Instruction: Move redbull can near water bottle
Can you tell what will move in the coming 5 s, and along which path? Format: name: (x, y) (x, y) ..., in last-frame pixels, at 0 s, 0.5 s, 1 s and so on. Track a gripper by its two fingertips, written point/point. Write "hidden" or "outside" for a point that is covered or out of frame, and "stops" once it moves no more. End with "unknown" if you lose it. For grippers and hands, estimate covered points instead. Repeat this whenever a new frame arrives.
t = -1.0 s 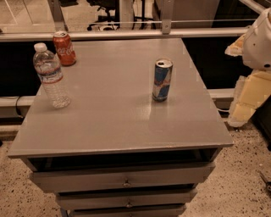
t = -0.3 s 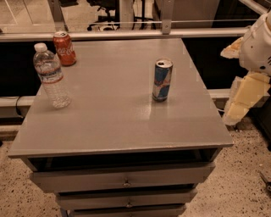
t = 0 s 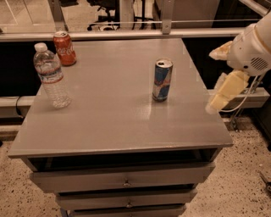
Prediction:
blue and silver Red Bull can: (162, 80) (162, 80) (162, 80) (162, 80) (162, 79) (163, 76) (165, 70) (147, 71) (112, 71) (99, 75) (89, 78)
robot gripper: (210, 110)/(211, 55) (191, 102)/(196, 57) (171, 97)/(177, 61) (160, 95)/(166, 64) (154, 88)/(159, 67) (152, 80)/(155, 68) (154, 73)/(157, 62) (136, 75)/(139, 63) (100, 75)/(103, 64) (87, 79)/(90, 68) (77, 82)/(79, 70)

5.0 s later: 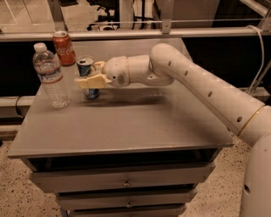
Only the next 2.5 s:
blue and silver Red Bull can: (89, 78) (85, 78) (81, 78) (79, 80) (78, 82) (77, 83)
robot gripper: (77, 82)/(79, 70) (73, 82)/(76, 70) (68, 83)/(72, 71) (69, 90)/(73, 69) (69, 97)/(74, 68) (70, 102)/(75, 67)

